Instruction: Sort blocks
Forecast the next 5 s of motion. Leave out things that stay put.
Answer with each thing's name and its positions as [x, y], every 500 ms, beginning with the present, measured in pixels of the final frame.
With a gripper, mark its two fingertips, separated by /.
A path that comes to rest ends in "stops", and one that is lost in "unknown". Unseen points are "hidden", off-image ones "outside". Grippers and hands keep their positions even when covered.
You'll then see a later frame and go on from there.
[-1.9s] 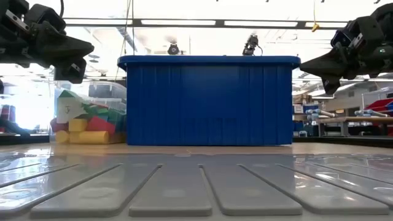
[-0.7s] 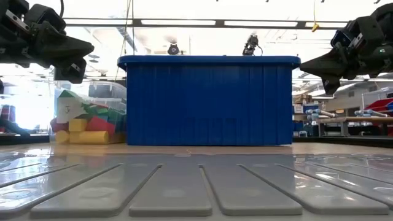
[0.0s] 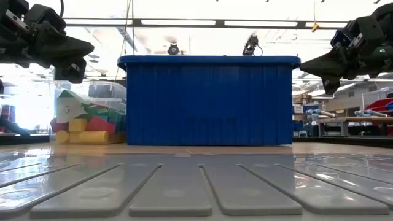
robot's left gripper: [92, 49]/[89, 46] [92, 49]/[89, 46] [92, 49]/[89, 46] [92, 49]/[89, 46] [92, 49]/[89, 46] [92, 49]/[89, 46] [92, 49]/[89, 46] [92, 49]/[89, 46] [93, 15]/[91, 12] [101, 24]/[99, 21] [110, 28]/[109, 25]
robot's right gripper: [301, 69]/[301, 69] [301, 69]/[301, 69] [301, 69]/[301, 69] [301, 69]/[301, 69] [301, 69]/[301, 69] [301, 69]/[301, 69] [301, 69]/[301, 69] [301, 69]/[301, 69] [301, 69]/[301, 69] [300, 51]/[300, 52] [302, 32]/[302, 33]

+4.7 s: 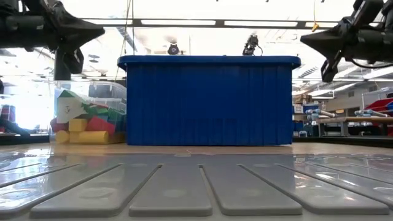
gray slotted plastic divider: [196, 180] [196, 180] [196, 180] [196, 180] [196, 180] [196, 180] [195, 178] [196, 177] [196, 176] [195, 167] [194, 155]
flat gray plastic sheet: [196, 187] [196, 187] [196, 187] [196, 187] [196, 187] [196, 186] [195, 186] [196, 184] [196, 184] [198, 174] [200, 160]
robot's left gripper: [104, 30]/[103, 27] [111, 29]/[111, 26] [109, 33]/[109, 30] [91, 40]/[90, 36] [60, 49]/[58, 45] [3, 91]/outside outside [67, 142]/[64, 142] [23, 126]/[16, 123] [31, 157]/[25, 156] [108, 117]/[108, 116]
robot's right gripper: [301, 40]/[301, 41] [303, 31]/[302, 32] [302, 33]/[302, 33] outside [352, 46]/[352, 46] outside outside [385, 155]/[385, 155] outside [372, 160]/[372, 160] [348, 125]/[348, 125]

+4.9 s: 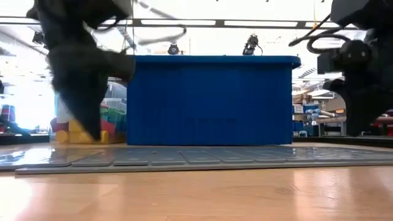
gray slotted plastic divider: [194, 155] [194, 155] [194, 155] [194, 155] [196, 155] [196, 143] [196, 138] [194, 156] [194, 156] [194, 156] [198, 156]
robot's left gripper: [99, 137]/[99, 137] [89, 88]/[92, 83] [65, 87]/[81, 75] [11, 141]/[34, 122] [14, 161]/[36, 145] [31, 164]/[51, 145] [40, 153]/[59, 129] [31, 134]/[47, 100] [6, 137]/[26, 114] [16, 142]/[38, 124] [22, 160]/[44, 141]
robot's right gripper: [351, 135]/[351, 135] [369, 111]/[367, 112] [380, 139]/[386, 149] [375, 142]/[380, 153] [372, 143]/[379, 153] [369, 145]/[375, 153] [370, 146]/[374, 153] [371, 146]/[373, 153] [376, 139]/[376, 146] [384, 143]/[389, 152] [381, 143]/[389, 153]

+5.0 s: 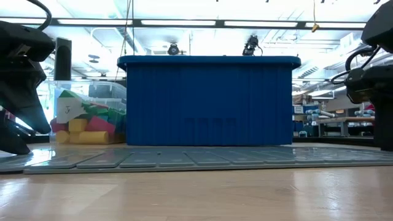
gray slotted plastic divider: [198, 156] [200, 156] [200, 154] [200, 148] [198, 142] [196, 142] [190, 149] [185, 155] [185, 155] [188, 155] [193, 155]
flat gray plastic sheet: [204, 160] [208, 160] [201, 160] [193, 160] [184, 159] [177, 158] [175, 158] [175, 158] [175, 159] [183, 159] [192, 160]
robot's left gripper: [22, 160]/[44, 141] [34, 164]/[54, 144] [39, 160]/[57, 139] [46, 154]/[62, 132] [56, 147]/[71, 125] [67, 137]/[80, 116] [74, 136]/[86, 115] [57, 147]/[71, 124] outside/[6, 98] outside [1, 151]/[25, 138]
robot's right gripper: [381, 143]/[389, 153] [370, 142]/[379, 154] [367, 129]/[371, 144] [354, 94]/[351, 114] [333, 96]/[331, 111] [322, 94]/[321, 104] [321, 99]/[321, 99] [329, 86]/[329, 86] [339, 80]/[335, 93] [341, 97]/[336, 115] [345, 102]/[340, 119]

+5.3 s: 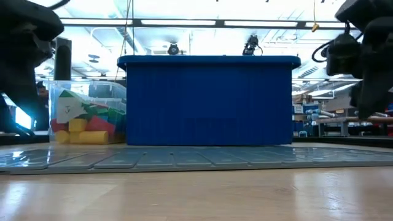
robot's left gripper: [11, 131]/[34, 116] outside/[2, 142] outside/[20, 144] [14, 156]/[34, 137] [20, 156]/[39, 138] [18, 153]/[36, 134] [41, 151]/[60, 131] [50, 134]/[66, 109] outside/[5, 115] [4, 163]/[25, 147] [14, 146]/[31, 123]
robot's right gripper: [366, 108]/[363, 119] [391, 139]/[392, 149] [383, 143]/[386, 154] [382, 144]/[380, 154] [374, 143]/[375, 153] [371, 143]/[372, 153] [370, 143]/[371, 153] [365, 142]/[365, 153] [366, 143]/[366, 153] [365, 142]/[364, 153] [363, 142]/[362, 153]

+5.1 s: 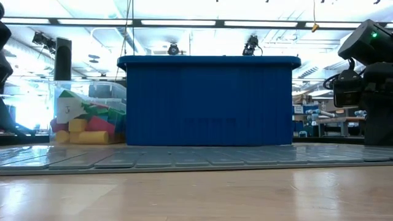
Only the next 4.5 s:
gray slotted plastic divider: [196, 155] [191, 159] [189, 160] [189, 160] [191, 160] [194, 160] [195, 156] [190, 139] [184, 122] [185, 136]
robot's left gripper: [12, 145]/[29, 120] [42, 105]/[56, 73] [30, 100]/[44, 67] outside outside outside outside/[7, 157] [32, 139]/[48, 110] [48, 93]/[55, 58] [46, 73]/[46, 70]
robot's right gripper: [363, 142]/[362, 153] [362, 143]/[360, 153] [357, 140]/[355, 150] [364, 141]/[363, 151] [362, 138]/[362, 153] [354, 137]/[357, 153] [353, 140]/[356, 153] [353, 140]/[355, 153] [354, 141]/[354, 153] [379, 131]/[373, 144]

